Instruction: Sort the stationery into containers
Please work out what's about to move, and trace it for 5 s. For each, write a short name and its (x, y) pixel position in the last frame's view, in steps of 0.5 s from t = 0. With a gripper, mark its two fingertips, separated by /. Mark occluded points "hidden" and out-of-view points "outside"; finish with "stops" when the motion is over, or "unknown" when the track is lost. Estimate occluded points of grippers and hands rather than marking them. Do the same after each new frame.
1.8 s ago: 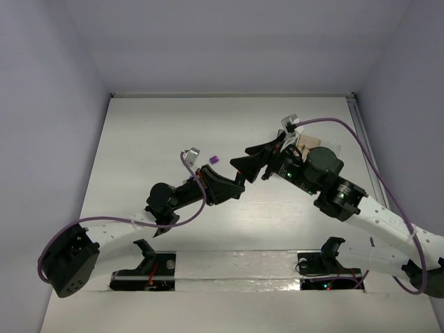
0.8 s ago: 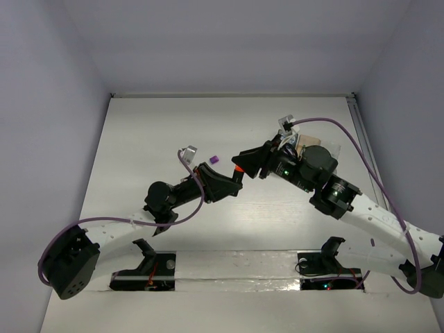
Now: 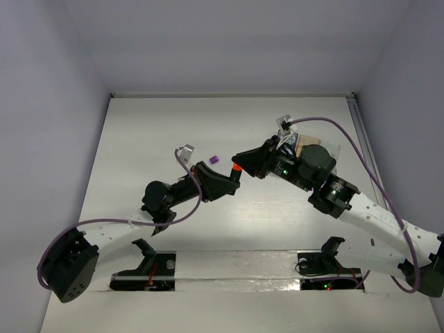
orange-capped highlighter: (235, 178) (232, 178) (228, 175) (226, 173) (224, 170) (222, 167) (221, 167) (222, 166) (224, 165) (228, 172) (230, 178)
robot's left gripper: (239, 181)/(238, 182) (235, 180)/(235, 182) (230, 178)/(230, 179) (229, 176)/(229, 178) (226, 174)/(226, 175) (224, 172)/(223, 174) (223, 172)/(222, 174) (226, 167)/(225, 169) (227, 170)/(227, 171) (233, 177)/(232, 177) (234, 183)/(234, 183)
robot's right gripper: (232, 157)/(235, 155) (228, 158)/(231, 156) (227, 158)/(229, 156) (224, 157)/(225, 155) (220, 155)/(222, 153) (217, 157)/(218, 155) (215, 158)/(217, 156) (214, 169)/(220, 164) (214, 189)/(227, 180) (224, 177)/(238, 170) (225, 169)/(238, 164)

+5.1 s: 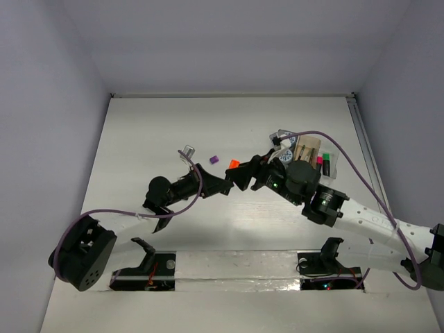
orange-capped highlighter: (230, 178) (229, 178) (230, 176) (268, 160) (297, 148) hidden hidden hidden hidden (325, 164) (325, 164)
robot's left gripper: (233, 183)/(233, 183) (232, 183)/(232, 183) (233, 182)/(233, 183) (228, 185)/(228, 190) (212, 180)/(215, 184) (205, 183)/(210, 186) (200, 184)/(206, 185) (192, 182)/(201, 182) (181, 187)/(190, 184) stops
robot's right gripper: (226, 168)/(238, 164) (226, 171)/(236, 168) (224, 169)/(227, 168) (257, 148)/(261, 148) (314, 150)/(318, 152) (329, 144)/(333, 145) (323, 154)/(329, 155) (323, 146)/(323, 146) (267, 164)/(267, 164) (254, 173)/(254, 173) (250, 177)/(250, 177)

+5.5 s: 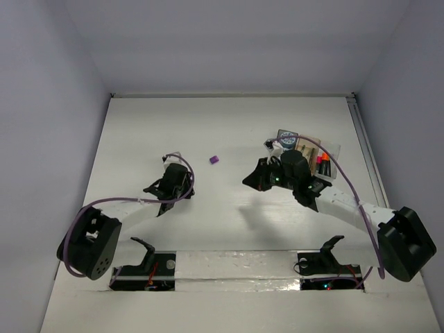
black purple-tipped highlighter: (189, 187) (199, 182) (203, 180) (203, 180) (208, 182) (204, 171) (199, 168) (198, 173) (195, 173) stops
robot's left gripper: (184, 189)/(191, 187) (192, 185)/(193, 185) (191, 180)/(193, 180) (187, 177)/(189, 176) (179, 178)/(184, 177) (196, 184)/(199, 184) (201, 181)/(207, 181) (200, 181)/(206, 181) (201, 178)/(205, 177) (200, 180)/(202, 179) (199, 182)/(202, 182)
robot's right gripper: (242, 182)/(242, 182) (231, 181)/(238, 180) (212, 170)/(218, 169) (199, 181)/(209, 177) (202, 176)/(206, 174) (202, 162)/(206, 161) (197, 170)/(201, 170) (195, 172)/(199, 171) (189, 172)/(193, 172) (192, 175)/(199, 174) (220, 164)/(220, 164)

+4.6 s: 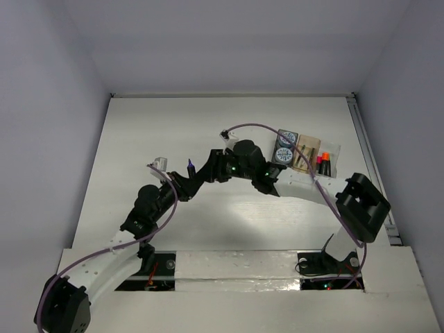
black purple-tipped highlighter: (192, 172) (193, 173) (194, 173) (196, 173) (195, 173) (193, 173) (191, 172) (190, 172) (189, 173) (184, 168) (183, 169)
robot's left gripper: (200, 179)/(202, 179) (200, 182)/(202, 182) (202, 182)/(204, 182) (203, 182)/(205, 183) (202, 183)/(205, 183) (198, 180)/(200, 180) (198, 180)/(200, 181) (198, 180)/(200, 181) (197, 181)/(199, 181) (193, 174)/(195, 174) (192, 175)/(194, 175)
robot's right gripper: (195, 175)/(203, 174) (219, 164)/(219, 164) (223, 162)/(223, 162) (220, 157)/(220, 157) (212, 169)/(212, 169) (216, 167)/(217, 167) (207, 164)/(215, 161) (206, 165)/(211, 163) (203, 164)/(210, 161) stops

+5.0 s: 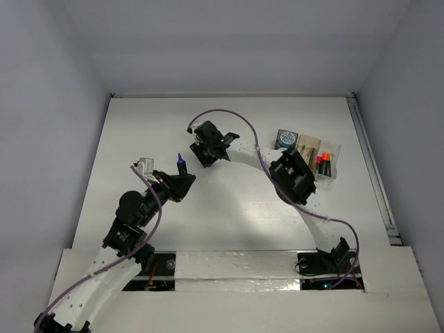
black purple-tipped highlighter: (183, 169) (182, 168) (183, 168) (189, 170) (198, 172) (205, 174) (214, 177) (225, 180) (224, 179) stops
purple cap: (208, 164) (208, 164) (211, 164) (227, 168) (230, 148) (223, 143) (220, 146) (219, 148) (220, 150) stops
robot's left gripper: (192, 175)/(194, 175) (192, 175)/(194, 175) (192, 175)/(195, 175) (197, 177)/(199, 178) (208, 181)/(210, 181) (215, 183)/(214, 185) (228, 197)/(228, 197) (234, 192)/(233, 193) (234, 190)/(233, 191) stops
robot's right gripper: (205, 163)/(212, 158) (205, 162)/(213, 156) (208, 161)/(212, 159) (222, 169)/(227, 167) (226, 137)/(229, 137) (221, 133)/(221, 134) (218, 134)/(217, 135) (217, 140)/(215, 140) stops

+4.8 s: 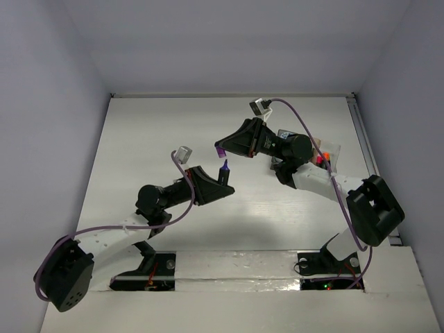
black purple-tipped highlighter: (223, 176) (222, 176) (221, 175) (222, 175) (222, 173) (220, 173) (213, 177) (205, 182) (206, 182) (211, 181) (215, 192)
purple cap: (221, 151) (221, 154) (221, 156) (222, 157) (223, 154) (224, 162) (256, 243) (287, 317) hidden hidden hidden
robot's left gripper: (233, 189)/(233, 190) (232, 189)/(231, 190) (232, 187)/(231, 188) (232, 187)/(231, 189) (233, 186)/(232, 187) (231, 185)/(230, 187) (231, 187)/(230, 189) (211, 194)/(210, 198) (224, 189)/(223, 193) (221, 183)/(222, 185) (215, 204)/(219, 204)
robot's right gripper: (218, 143)/(216, 143) (219, 143)/(216, 143) (218, 148)/(215, 148) (220, 151)/(217, 150) (221, 155)/(216, 153) (222, 160)/(215, 157) (223, 165)/(215, 161) (236, 176)/(236, 176) (253, 185)/(253, 185) (265, 174)/(265, 174) (265, 173)/(266, 173)

